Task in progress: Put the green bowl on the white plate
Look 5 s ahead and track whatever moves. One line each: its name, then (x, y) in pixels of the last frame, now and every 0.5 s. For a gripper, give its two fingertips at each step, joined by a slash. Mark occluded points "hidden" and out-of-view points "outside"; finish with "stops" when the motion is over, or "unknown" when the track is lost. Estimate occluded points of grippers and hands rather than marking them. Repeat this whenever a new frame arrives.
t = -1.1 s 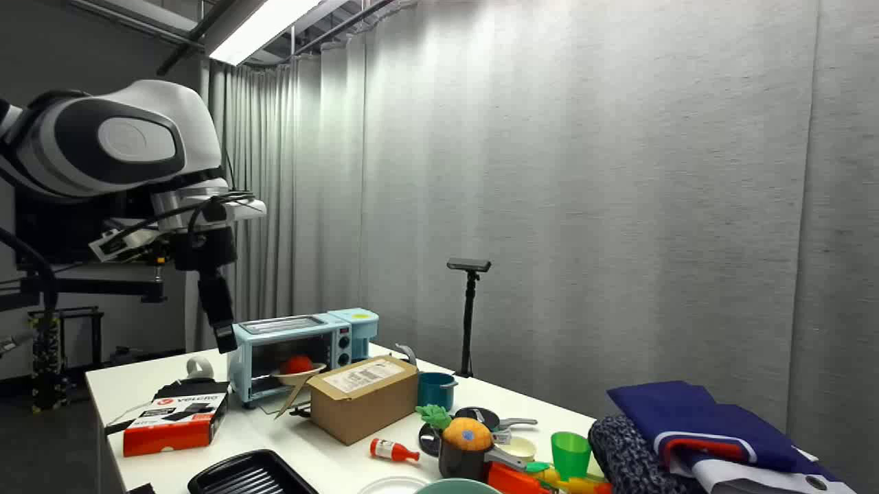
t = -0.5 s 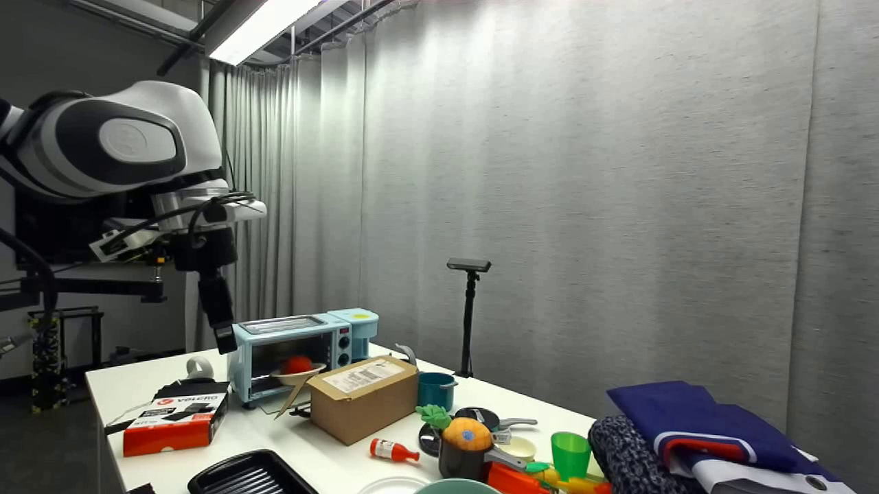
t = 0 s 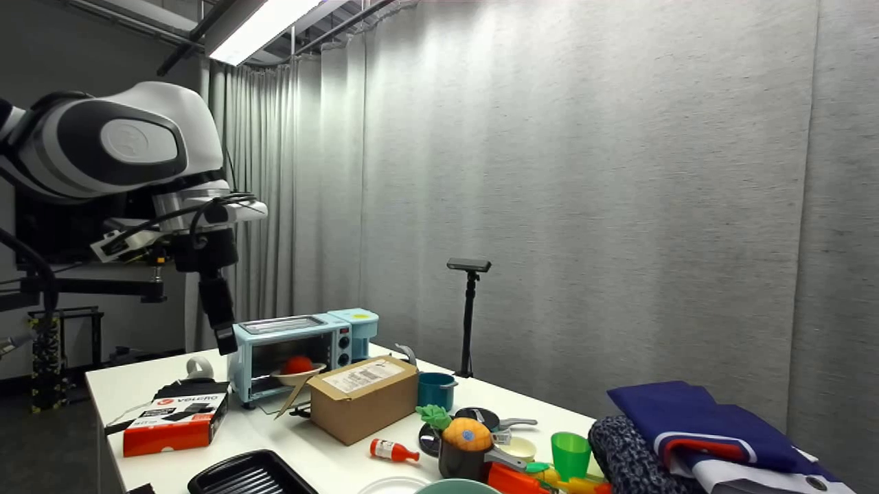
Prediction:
gripper: (229, 352)/(226, 336) (259, 372)/(247, 355) (297, 368)/(286, 349) (297, 369)/(286, 350) (337, 398)/(309, 390) (417, 416)/(388, 400) (437, 462)/(413, 438) (431, 472)/(410, 447) outside/(404, 477) outside outside

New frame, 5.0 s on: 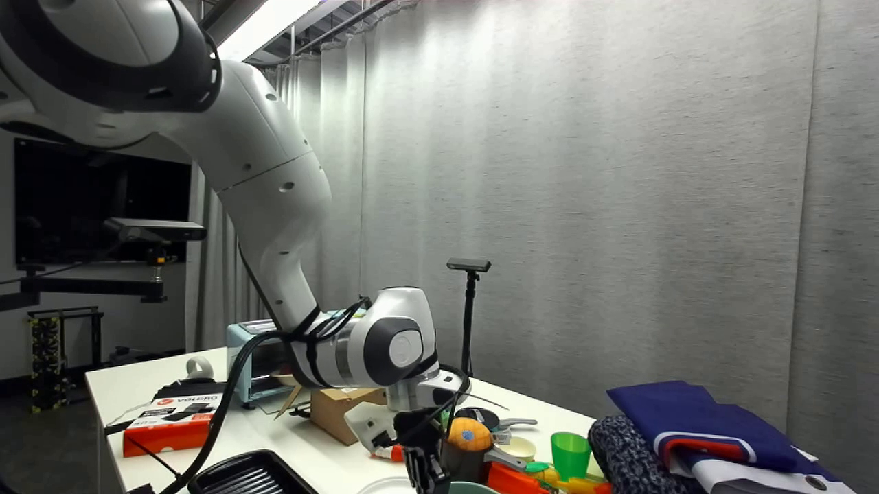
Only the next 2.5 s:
green bowl: (457, 493) (460, 493) (441, 458) (408, 460) (400, 474) (398, 473)
gripper: outside outside (422, 452)/(420, 451) (384, 447)/(383, 445) (385, 462)/(383, 460) (388, 471)/(373, 455)

